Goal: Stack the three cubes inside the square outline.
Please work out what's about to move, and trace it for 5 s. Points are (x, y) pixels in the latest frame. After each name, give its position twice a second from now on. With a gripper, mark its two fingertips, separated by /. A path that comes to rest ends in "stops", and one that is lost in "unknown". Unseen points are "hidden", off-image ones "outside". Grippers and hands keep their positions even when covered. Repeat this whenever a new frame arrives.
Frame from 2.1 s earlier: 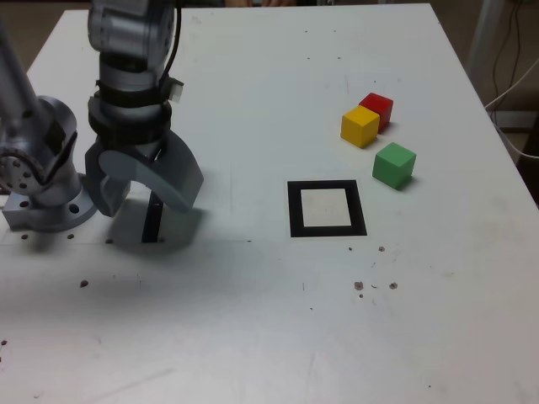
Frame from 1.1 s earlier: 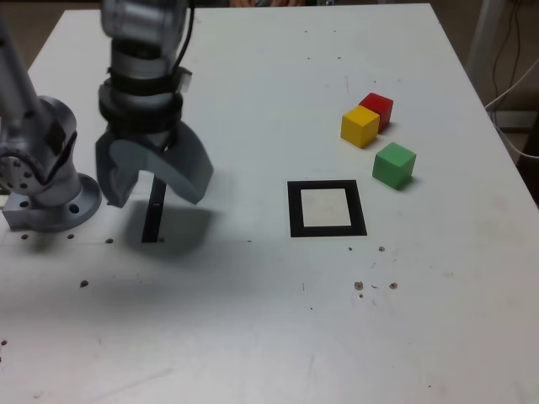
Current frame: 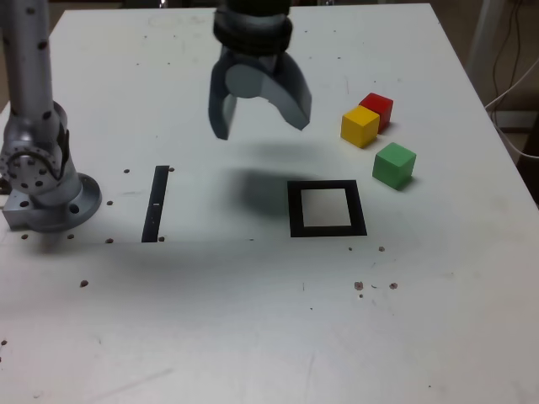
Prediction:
red cube: (376, 113) (376, 113) (376, 113) (376, 113) (376, 113) (376, 113) (376, 113) (376, 113) (374, 112) (373, 108) (365, 100)
gripper: (300, 145)/(229, 129) (346, 120)/(279, 104) (382, 113)/(319, 95) (414, 107)/(352, 90) (411, 110)/(351, 91) (411, 117)/(357, 88) (407, 127)/(361, 100) (392, 120)/(369, 107) (393, 120)/(370, 107) (393, 120)/(370, 107) (394, 101)/(369, 89)

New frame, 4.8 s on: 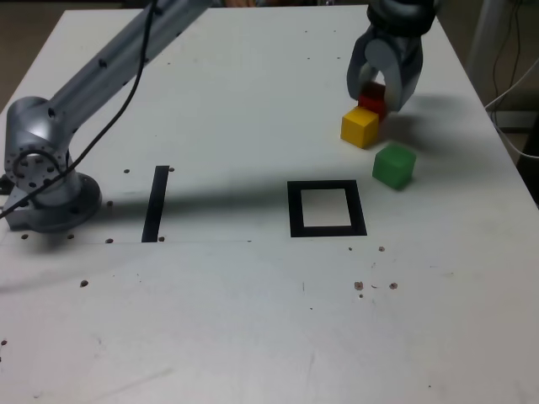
red cube: (374, 102) (352, 98) (336, 107) (326, 140) (321, 176) (323, 190) (325, 198) stops
gripper: (397, 108)/(373, 96) (367, 91)/(340, 80) (355, 116)/(324, 109) (335, 142)/(304, 136) (328, 180)/(297, 174) (339, 191)/(309, 187) (363, 202)/(306, 194) (367, 202)/(299, 192) (369, 154)/(300, 145) (391, 129)/(323, 117) (382, 136)/(320, 114)

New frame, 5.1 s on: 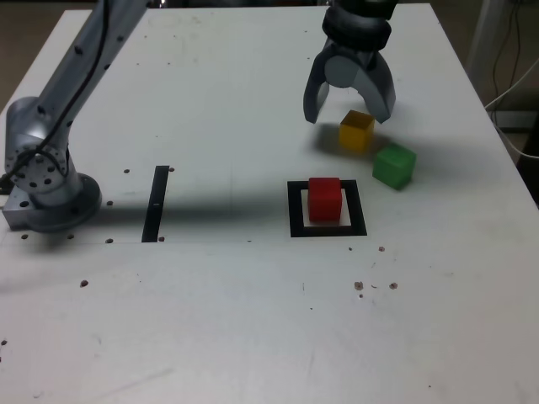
yellow cube: (356, 131) (356, 131) (353, 132) (345, 130) (341, 124) (339, 116) (323, 126) (320, 150) (324, 162) (328, 174) (328, 177)
gripper: (382, 138)/(321, 114) (380, 145)/(323, 119) (360, 147)/(328, 131) (354, 142)/(331, 131) (354, 142)/(331, 130) (354, 129)/(328, 121) (336, 139)/(308, 133) (333, 162)/(303, 156) (340, 182)/(311, 176) (375, 191)/(308, 178) (375, 195)/(302, 179)

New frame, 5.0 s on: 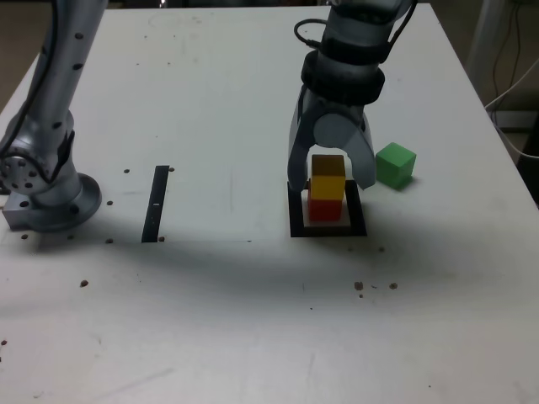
green cube: (394, 165) (394, 165) (394, 165) (394, 165) (394, 165) (394, 165) (394, 165) (394, 165) (396, 166) (392, 164) (386, 127)
gripper: (375, 195)/(302, 179) (376, 154)/(304, 141) (406, 122)/(333, 106) (429, 144)/(360, 121) (438, 159)/(371, 129) (433, 172)/(375, 133) (427, 195)/(374, 158) (409, 182)/(384, 166) (414, 183)/(388, 167) (412, 182)/(386, 167) (413, 141)/(384, 127)

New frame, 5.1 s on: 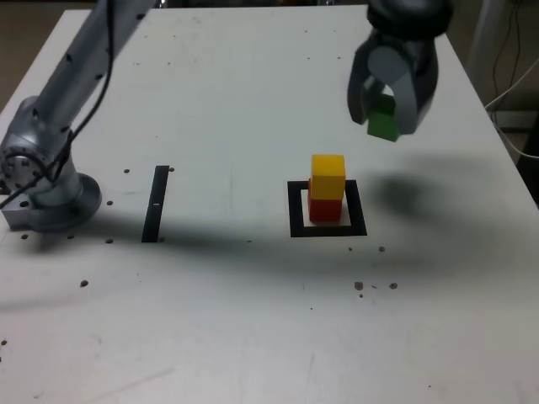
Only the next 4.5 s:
green cube: (385, 118) (352, 114) (331, 119) (320, 130) (327, 148) (332, 155) stops
gripper: (409, 135)/(379, 122) (362, 121)/(328, 112) (348, 127)/(314, 121) (340, 143)/(306, 135) (346, 163)/(312, 154) (394, 173)/(314, 154) (385, 173)/(306, 152) (381, 138)/(297, 122) (331, 137)/(249, 118) (266, 151)/(188, 129)

